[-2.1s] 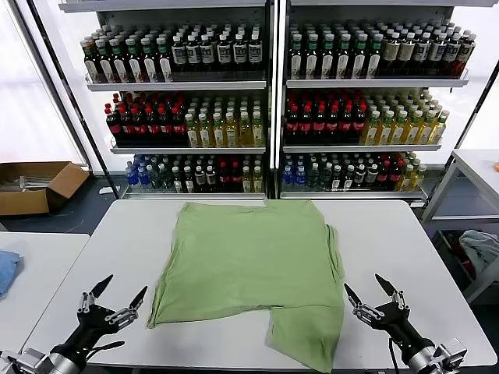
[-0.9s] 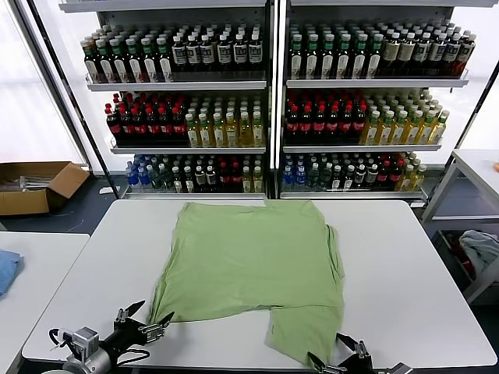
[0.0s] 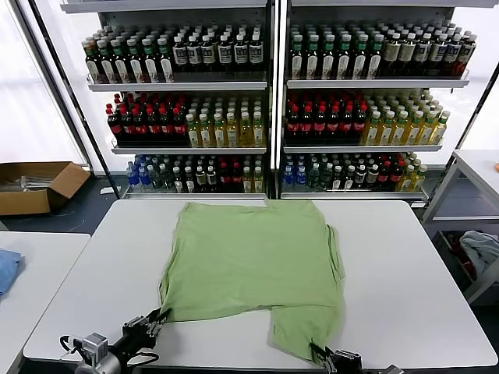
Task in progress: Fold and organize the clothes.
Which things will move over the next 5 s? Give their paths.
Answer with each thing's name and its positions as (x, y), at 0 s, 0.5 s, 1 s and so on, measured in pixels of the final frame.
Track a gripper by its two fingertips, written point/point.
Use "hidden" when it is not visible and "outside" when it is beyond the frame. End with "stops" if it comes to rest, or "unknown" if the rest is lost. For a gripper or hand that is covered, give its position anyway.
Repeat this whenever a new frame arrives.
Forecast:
green polo shirt: (256, 269) (255, 269) (252, 275) (250, 270) (251, 251) (251, 250) (251, 250) (251, 250) (251, 251) (250, 253) (248, 266)
robot's left gripper: (168, 310)/(171, 311) (165, 306)/(166, 307) (156, 309)/(157, 309) (157, 290)/(159, 291) (159, 271)/(161, 271) (159, 259)/(169, 260) (151, 268)/(175, 269) (152, 275)/(176, 276) (160, 277)/(175, 277) (167, 281)/(169, 282) (159, 294)/(161, 294)
robot's right gripper: (310, 342)/(308, 343) (309, 337)/(307, 338) (309, 334)/(307, 336) (320, 279)/(318, 280) (324, 247)/(322, 247) (315, 234)/(308, 236) (336, 248)/(313, 254) (332, 279)/(310, 285) (325, 285)/(319, 287) (322, 288)/(320, 289) (326, 303)/(323, 305)

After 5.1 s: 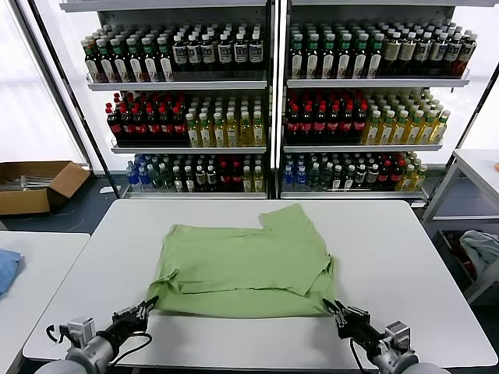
green polo shirt: (247, 269) (243, 289) (242, 295) (242, 295) (242, 295) (242, 295) (242, 295) (242, 295) (241, 295) (241, 295) (240, 302)
robot's left gripper: (156, 300)/(158, 300) (144, 325)/(147, 325) (117, 298)/(140, 301) (120, 264)/(150, 269) (139, 246)/(164, 250) (147, 242)/(171, 245) (156, 245)/(178, 247) (168, 251)/(176, 252) (169, 247)/(170, 247) (161, 237)/(163, 237) (152, 257)/(153, 257)
robot's right gripper: (327, 310)/(324, 311) (332, 328)/(323, 332) (353, 276)/(329, 284) (338, 236)/(314, 243) (318, 224)/(296, 230) (311, 223)/(289, 229) (302, 230)/(285, 235) (293, 236)/(290, 237) (292, 229)/(291, 229) (301, 225)/(300, 225) (320, 259)/(318, 260)

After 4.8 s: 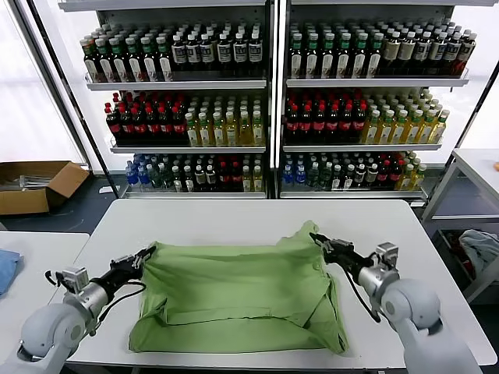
green polo shirt: (240, 296) (239, 313) (241, 315) (241, 316) (241, 316) (241, 316) (238, 316) (202, 311) (136, 298) (117, 292) (136, 299)
robot's left gripper: (155, 248)/(156, 248) (150, 277)/(151, 278) (130, 285)/(143, 289) (115, 293)/(147, 293) (128, 305)/(161, 300) (142, 311)/(165, 307) (157, 309)/(160, 308) (120, 291)/(122, 290) (34, 256)/(37, 256) (55, 238)/(57, 238) (115, 253)/(117, 254)
robot's right gripper: (315, 244)/(313, 244) (323, 287)/(321, 287) (368, 269)/(351, 271) (435, 260)/(400, 259) (448, 260)/(412, 257) (450, 257)/(414, 254) (451, 257)/(415, 254) (453, 253)/(416, 250) (452, 249)/(415, 247) (448, 252)/(412, 250) (444, 253)/(408, 251)

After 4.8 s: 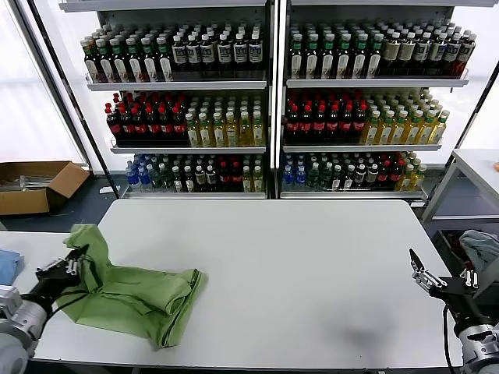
green polo shirt: (130, 296) (142, 301) (151, 305) stops
robot's left gripper: (89, 245)/(91, 245) (142, 267)/(144, 267) (178, 285)/(181, 286) (173, 276)/(193, 279) (128, 268)/(161, 270) (137, 282)/(169, 287) (160, 284)/(191, 292) (164, 280)/(195, 289) (159, 285)/(190, 291) (166, 301)/(196, 304) (150, 279)/(181, 282)
robot's right gripper: (445, 253)/(409, 251) (445, 255)/(408, 253) (441, 255)/(405, 253) (441, 256)/(405, 254) (438, 257)/(402, 256) (439, 255)/(402, 254) (436, 257)/(400, 256) (438, 259)/(402, 256) (436, 260)/(400, 258) stops

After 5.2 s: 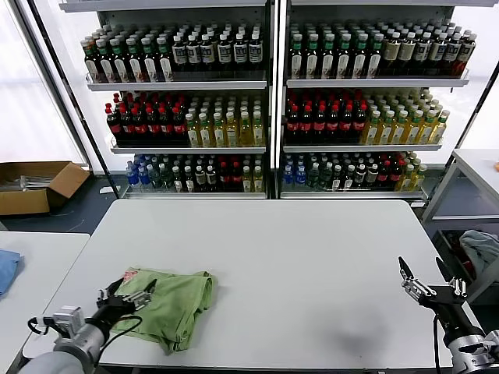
green polo shirt: (154, 306) (154, 306) (158, 306) (162, 307) (146, 304) (85, 294) (59, 290) (94, 293) (139, 297) (163, 298) (186, 299)
robot's left gripper: (127, 278)/(158, 279) (105, 286)/(135, 283) (114, 296)/(141, 293) (130, 298)/(139, 297) (120, 296)/(123, 295) (27, 276)/(30, 275) outside (100, 270)/(103, 269) (197, 289)/(200, 288) (226, 285)/(242, 283) (178, 251)/(207, 248)
robot's right gripper: (432, 261)/(397, 259) (430, 259)/(394, 258) (427, 257)/(391, 256) (429, 257)/(393, 257) (434, 255)/(398, 254) (432, 255)/(397, 254) (437, 257)/(402, 255) (438, 253)/(402, 252) (436, 255)/(399, 254) (403, 262)/(368, 264) (318, 283)/(290, 290)

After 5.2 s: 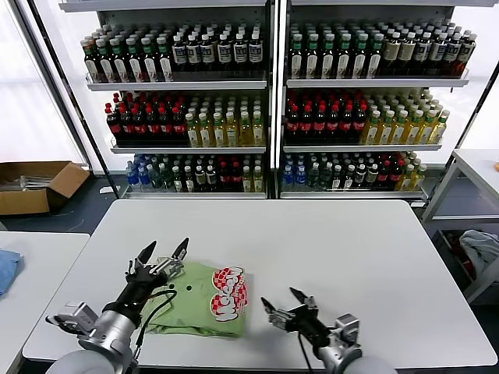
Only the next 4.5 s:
green polo shirt: (196, 299) (192, 299) (214, 298) (252, 296) (268, 296) (273, 295) stops
robot's left gripper: (159, 242)/(189, 239) (143, 241)/(173, 236) (134, 242)/(164, 235) (137, 245)/(166, 237) (145, 250)/(173, 241) (146, 253)/(173, 244) (149, 254)/(176, 246) (147, 255)/(175, 247) (146, 252)/(174, 245) (143, 250)/(173, 247)
robot's right gripper: (288, 293)/(260, 302) (243, 305)/(222, 314) (232, 303)/(227, 305) (287, 298)/(285, 299) (336, 284)/(321, 293) (315, 270)/(286, 282) (302, 281)/(274, 290) (276, 277)/(247, 287) (278, 262)/(248, 273) (345, 238)/(313, 245)

